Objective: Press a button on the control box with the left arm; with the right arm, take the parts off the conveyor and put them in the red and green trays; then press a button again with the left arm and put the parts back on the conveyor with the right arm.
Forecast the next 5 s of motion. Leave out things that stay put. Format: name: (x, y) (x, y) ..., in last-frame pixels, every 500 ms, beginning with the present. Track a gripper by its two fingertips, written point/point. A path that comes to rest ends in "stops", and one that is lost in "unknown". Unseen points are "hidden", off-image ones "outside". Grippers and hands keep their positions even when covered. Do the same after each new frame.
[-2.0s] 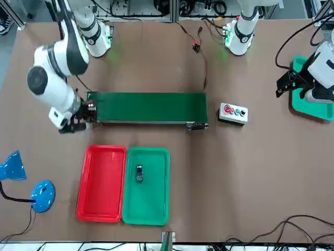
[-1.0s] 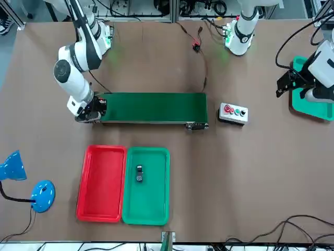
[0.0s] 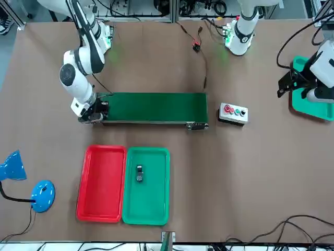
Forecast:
left gripper: (100, 110)/(108, 110) (98, 112)/(109, 112) (98, 118)/(110, 119) (112, 134)/(125, 136) (128, 153)/(139, 156) (134, 165)/(144, 167) (135, 170)/(145, 170) stops

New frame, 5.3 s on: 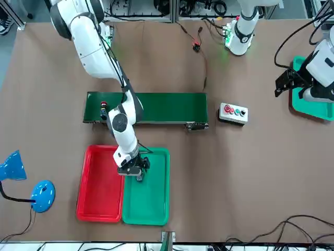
green-capped push button part: (139, 173) (139, 173) (139, 173) (139, 173) (140, 173) (140, 174) (139, 171) (138, 165) (142, 142) (153, 111) (159, 105)
left gripper: (136, 170)/(147, 171) (136, 170)/(147, 171) (135, 171)/(146, 172) (136, 171)/(145, 172) (136, 172)/(144, 173) (136, 173)/(144, 173) (136, 171)/(143, 171) (134, 165)/(142, 165) (139, 142)/(147, 142) (149, 111)/(157, 111) (155, 105)/(163, 105)

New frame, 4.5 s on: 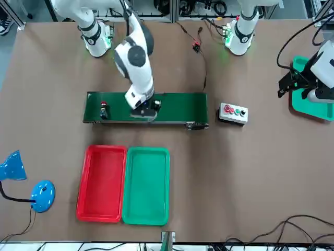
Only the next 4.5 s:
green-capped push button part: (153, 111) (159, 105) (162, 104) stops
left gripper: (149, 111)/(157, 111) (155, 105)/(163, 105) (158, 104)/(166, 104) (159, 105)/(166, 105) (158, 105)/(169, 105) (157, 109)/(169, 110) (135, 121)/(147, 123) (95, 129)/(109, 132) (55, 115)/(60, 121) (45, 107)/(47, 113)

